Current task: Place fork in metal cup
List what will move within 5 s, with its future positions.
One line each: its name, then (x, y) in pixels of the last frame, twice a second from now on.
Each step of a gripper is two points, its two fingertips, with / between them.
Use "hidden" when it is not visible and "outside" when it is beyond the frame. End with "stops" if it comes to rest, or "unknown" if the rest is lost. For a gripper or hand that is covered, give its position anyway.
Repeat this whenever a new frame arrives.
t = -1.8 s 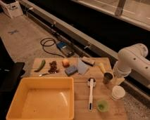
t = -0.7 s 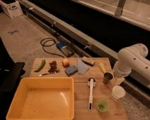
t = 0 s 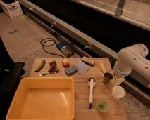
robot's right gripper: (116, 86)/(112, 72) (116, 86)/(112, 72) (113, 80)/(110, 66) (98, 72)/(93, 60) (87, 71)/(82, 59) (90, 70)/(85, 59) (89, 68)/(84, 57) (75, 66)/(69, 56) (67, 68)/(61, 57) (68, 66)/(62, 56) (64, 69)/(58, 60)

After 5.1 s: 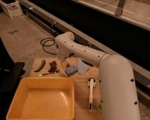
robot's right gripper: (64, 70)/(58, 61) (58, 73)/(52, 64) (56, 74)/(50, 66) (57, 74)/(51, 65) (59, 75)/(54, 66) (59, 75)/(54, 67) (60, 75)/(56, 66) (60, 75)/(56, 67) (58, 76)/(54, 68) (59, 76)/(55, 68) (57, 75)/(55, 72)

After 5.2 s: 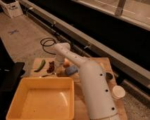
metal fork: (49, 75) (49, 74) (50, 70) (57, 65) (68, 59) (82, 57) (94, 58) (96, 58) (97, 57) (105, 60) (113, 62)
bunch of dark red grapes: (51, 67) (51, 67) (52, 67) (54, 66) stops
robot's right gripper: (56, 73)/(56, 72) (56, 72)/(56, 71) (56, 67)/(55, 66) (61, 61)/(60, 60) (72, 56)/(71, 55) (85, 54)/(85, 53) (98, 55)/(98, 55) (98, 55)/(98, 55) (100, 54)/(100, 53) (108, 53)/(108, 52) (117, 58)/(117, 57)

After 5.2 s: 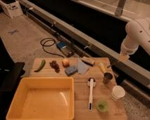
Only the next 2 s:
metal fork: (116, 63) (118, 68) (119, 71) (116, 72) (114, 74)
robot's right gripper: (120, 60)/(120, 59) (124, 64)/(124, 63) (124, 67)/(124, 67) (122, 69)/(122, 68) (119, 69)/(119, 68)

